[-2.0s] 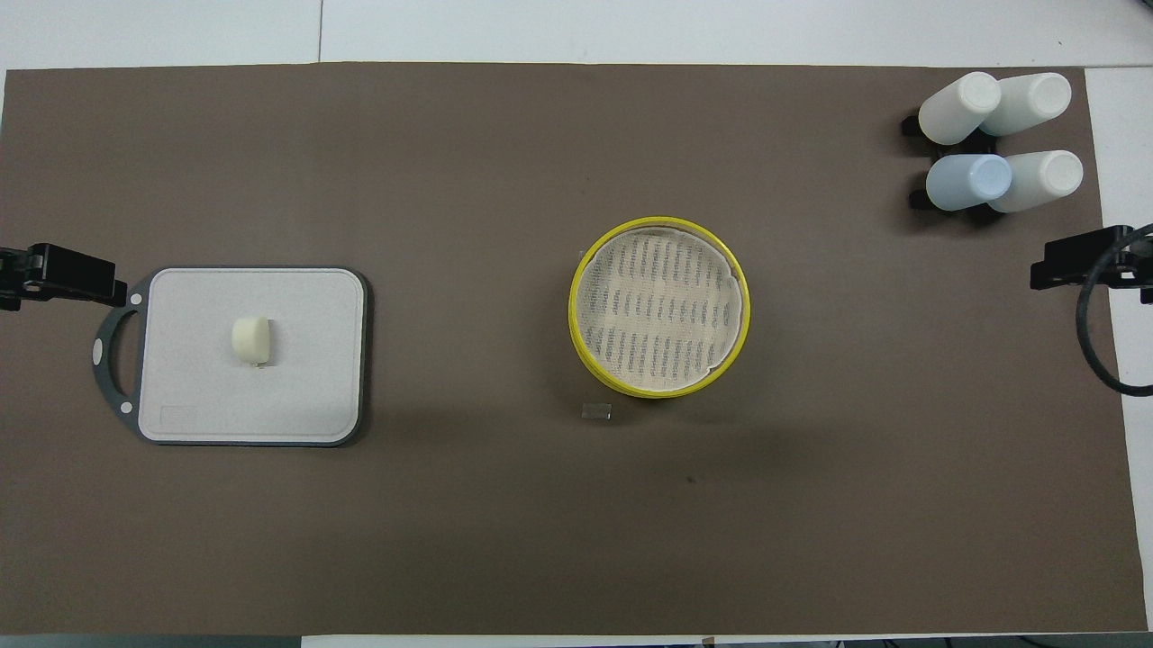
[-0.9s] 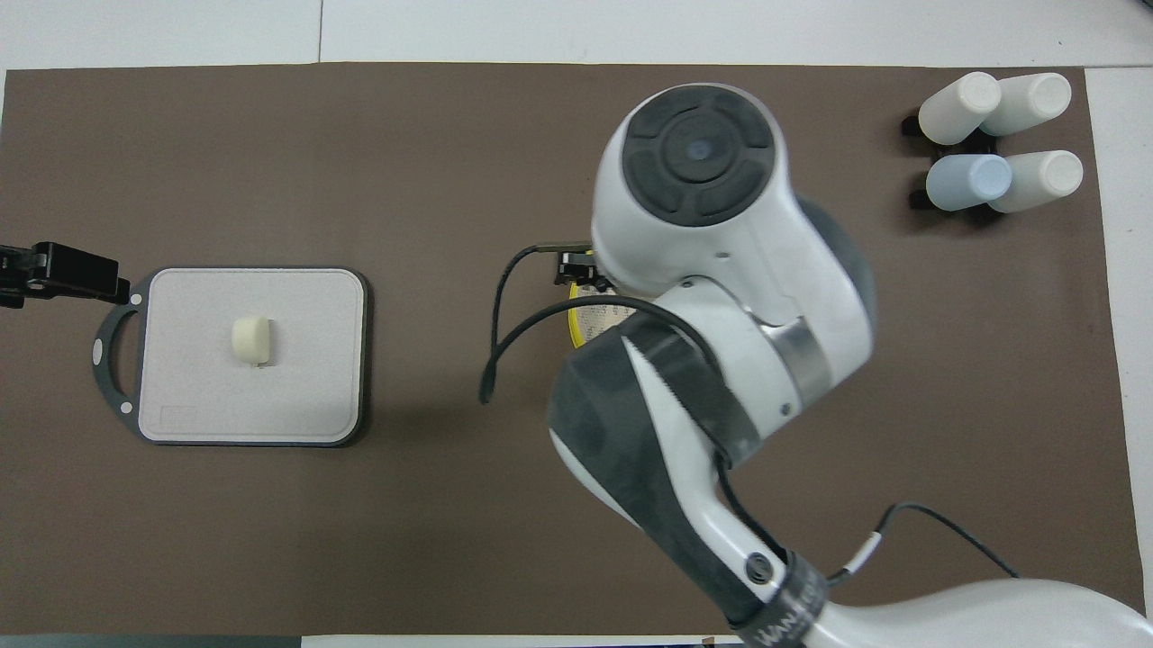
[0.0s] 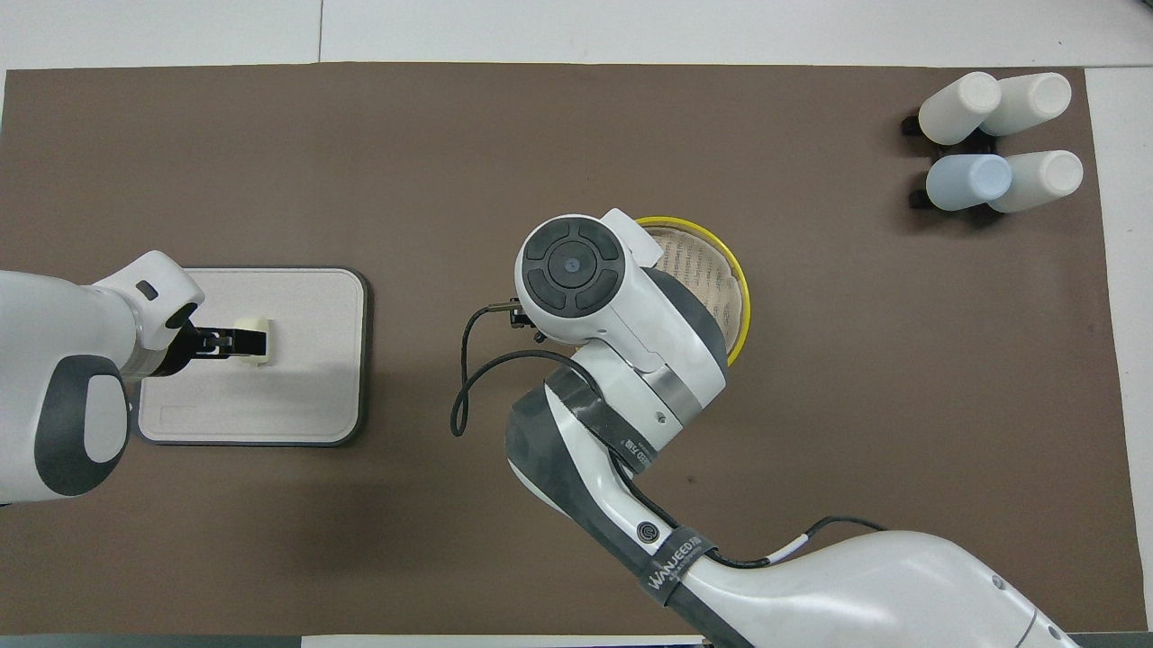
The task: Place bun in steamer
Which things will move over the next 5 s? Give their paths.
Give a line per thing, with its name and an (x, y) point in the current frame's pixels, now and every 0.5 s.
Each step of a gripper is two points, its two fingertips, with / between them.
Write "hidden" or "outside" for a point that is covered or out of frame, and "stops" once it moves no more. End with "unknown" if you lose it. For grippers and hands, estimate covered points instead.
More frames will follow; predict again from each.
small white bun: (252, 338) (252, 338) (254, 338) (254, 333) (342, 269) hidden hidden hidden (643, 297) hidden hidden
yellow-rimmed woven steamer lid: (659, 306) (660, 306) (663, 307) (677, 289) hidden (964, 263) (945, 278) (940, 284) (917, 279) hidden (684, 294)
robot's left gripper: (257, 342)/(189, 345) (278, 339)/(213, 342) (276, 339)/(234, 341) (263, 334)/(248, 334) (326, 258)/(309, 261) (535, 259)/(518, 263) (648, 293)/(634, 296) (655, 294)/(630, 299) (655, 267)/(588, 285) (457, 205)/(378, 234) (258, 197)/(169, 220)
robot's right gripper: (613, 316)/(544, 319) (598, 322)/(556, 324) (579, 322)/(571, 323) (595, 304)/(588, 305) (728, 259)/(720, 261) (854, 273)/(846, 275) (857, 306)/(850, 308) (855, 315)/(847, 317) (847, 313)/(839, 314) (710, 308)/(702, 310) (593, 312)/(586, 313)

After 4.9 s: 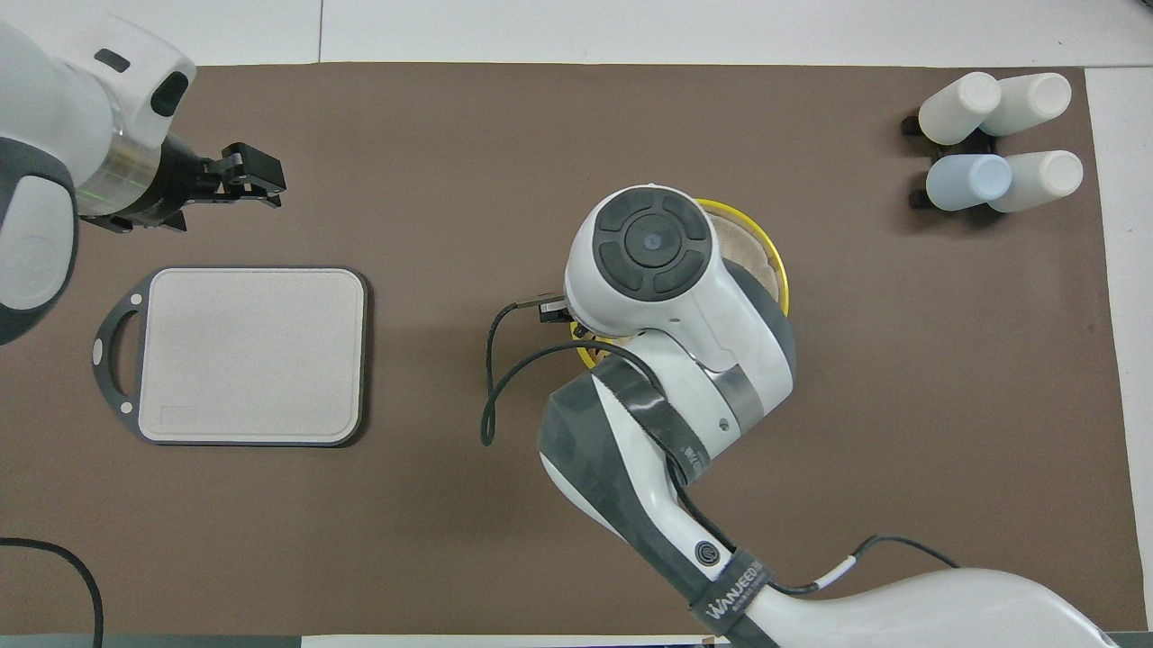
yellow-rimmed woven steamer lid: (686, 293) (665, 297) (663, 301) stops
robot's left gripper: (270, 195)/(182, 218) (178, 222)/(84, 236) (161, 253)/(64, 264) (143, 271)/(45, 284) (141, 275)/(42, 287) (147, 284)/(49, 297) stops
robot's right gripper: (599, 310)/(592, 311) (580, 311)/(573, 312) (578, 314)/(571, 314) (578, 314)/(571, 314) (584, 316)/(566, 318) (629, 295)/(569, 296) (856, 265)/(770, 252) (974, 288)/(879, 280) (1029, 288)/(937, 276) (1039, 286)/(945, 275) (1105, 289)/(1012, 268)

